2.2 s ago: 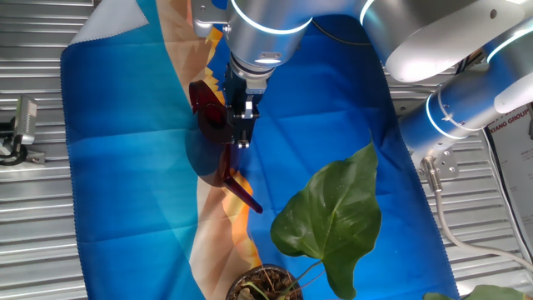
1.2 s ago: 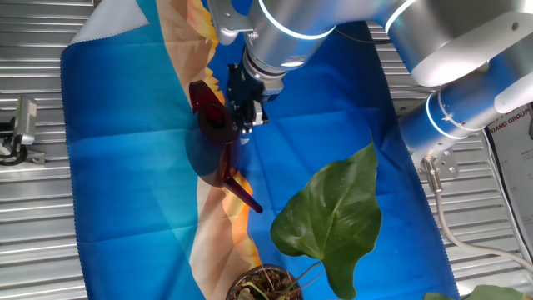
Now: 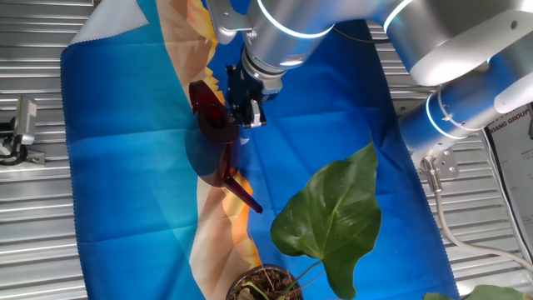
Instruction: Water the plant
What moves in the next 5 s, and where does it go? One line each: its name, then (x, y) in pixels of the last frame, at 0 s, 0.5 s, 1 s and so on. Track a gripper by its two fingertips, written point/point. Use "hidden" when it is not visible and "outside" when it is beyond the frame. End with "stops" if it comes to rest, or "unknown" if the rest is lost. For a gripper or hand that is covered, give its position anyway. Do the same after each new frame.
black two-finger gripper: (231, 128)/(232, 132) (234, 119)/(236, 123) (235, 113)/(237, 117) (235, 112)/(237, 115) (234, 113)/(237, 116) (235, 114)/(239, 116) (237, 115)/(241, 116) (238, 115)/(243, 116) (233, 113)/(248, 116) (228, 112)/(253, 115) (223, 110)/(257, 115)

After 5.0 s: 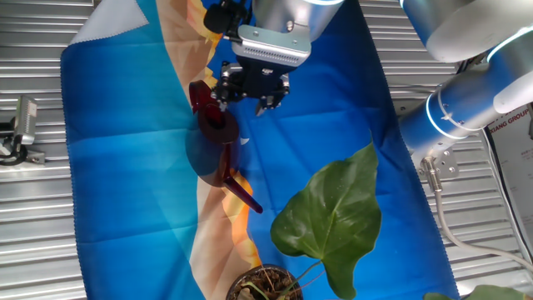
black two-finger gripper: (223, 110)/(257, 115) (217, 109)/(253, 113) (212, 111)/(252, 111) (207, 111)/(251, 109) (200, 110)/(251, 107) (195, 111)/(247, 108) (195, 113)/(242, 110) (197, 114)/(239, 111) (196, 115)/(238, 111) stops

